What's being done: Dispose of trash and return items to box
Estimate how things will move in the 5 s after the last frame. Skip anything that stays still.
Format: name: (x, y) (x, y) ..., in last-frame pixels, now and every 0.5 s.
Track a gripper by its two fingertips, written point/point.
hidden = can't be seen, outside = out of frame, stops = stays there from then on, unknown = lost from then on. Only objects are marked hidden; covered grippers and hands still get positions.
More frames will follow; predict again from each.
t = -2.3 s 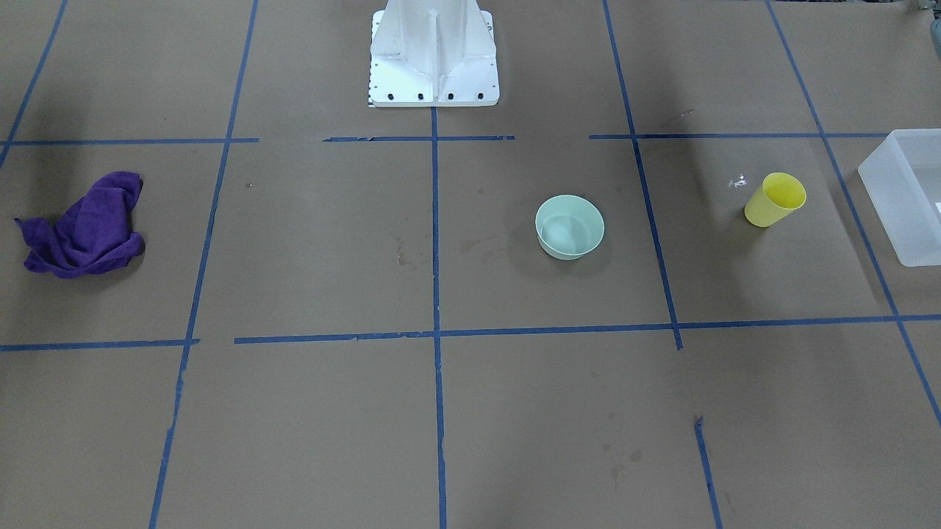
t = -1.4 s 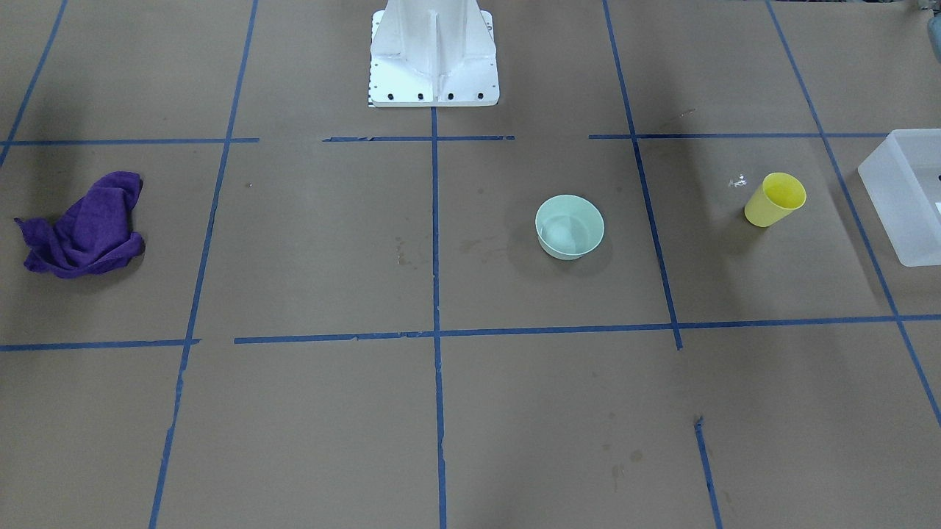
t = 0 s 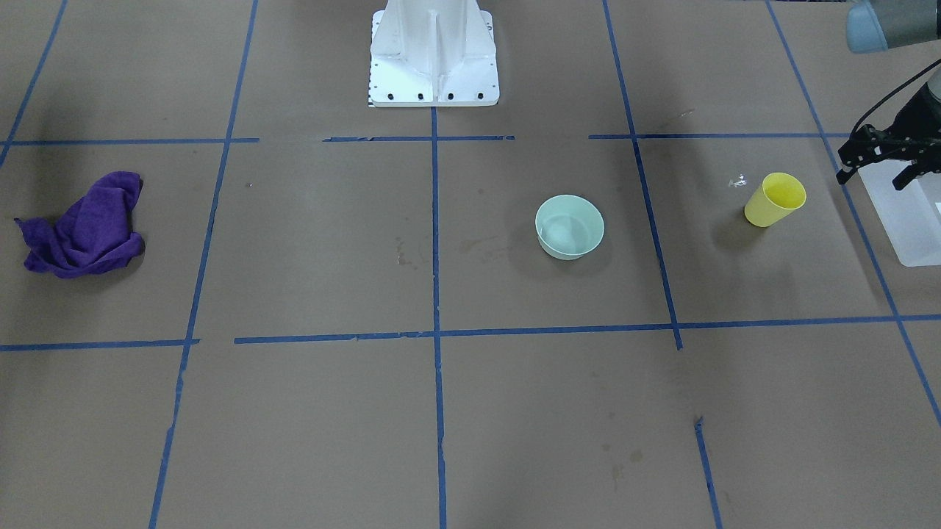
yellow cup: (775, 200) (775, 200) (774, 200) (774, 200) (799, 194) (824, 188) (863, 188) (934, 202) (939, 199) (939, 194) (938, 190)
robot's left gripper: (890, 188)/(838, 182) (854, 191)/(807, 188) (827, 199)/(785, 195) (792, 204)/(783, 203) (785, 200)/(783, 200) (828, 197)/(827, 196) (882, 195)/(880, 194) outside outside outside outside
robot's right gripper: outside outside outside outside outside outside (74, 216)/(15, 227) (100, 222)/(41, 236) (105, 223)/(46, 238) stops

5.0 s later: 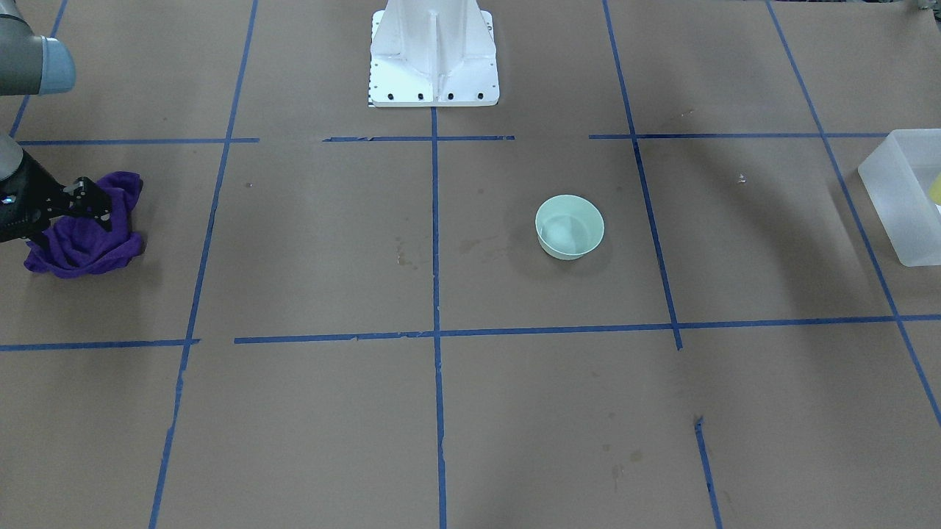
purple cloth: (85, 229) (85, 229) (86, 230) (87, 231) (87, 233) (81, 240) (49, 249) hidden hidden hidden hidden
robot's left gripper: outside outside outside outside outside outside outside/(940, 215) (856, 235)/(796, 224) (759, 235)/(704, 227) (718, 233)/(666, 227) (688, 228)/(635, 222)
robot's right gripper: (107, 224)/(48, 238) (107, 224)/(48, 238) (107, 229)/(50, 243) (110, 239)/(53, 252) (93, 245)/(69, 251) (57, 247)/(56, 247) outside outside outside outside outside

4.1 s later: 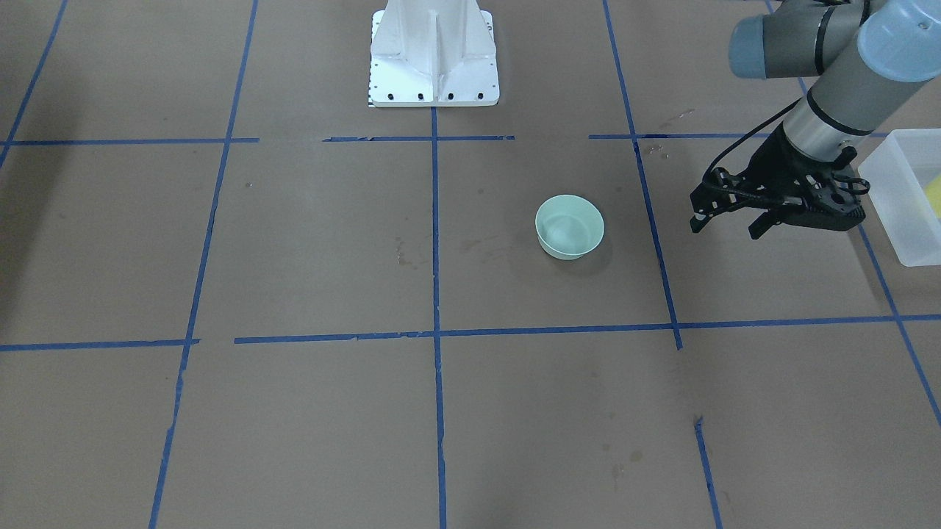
mint green bowl: (569, 226) (569, 226) (569, 226) (569, 226) (567, 226) (575, 227) (661, 233) (747, 239) (823, 244) hidden hidden
robot's left gripper: (750, 235)/(696, 228) (713, 232)/(661, 226) (679, 225)/(627, 220) (641, 224)/(593, 221) (620, 227)/(576, 223) (599, 227)/(588, 226) (599, 224)/(597, 224) (686, 239)/(684, 239) (887, 249)/(884, 248) outside outside

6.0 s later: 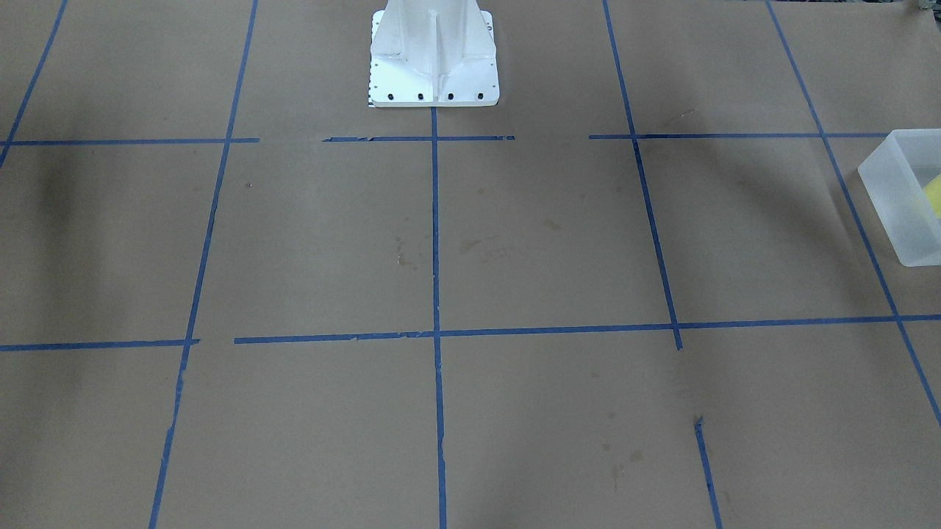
robot's left gripper: outside outside outside outside outside outside outside/(927, 196) outside/(903, 194) outside/(902, 202) stops

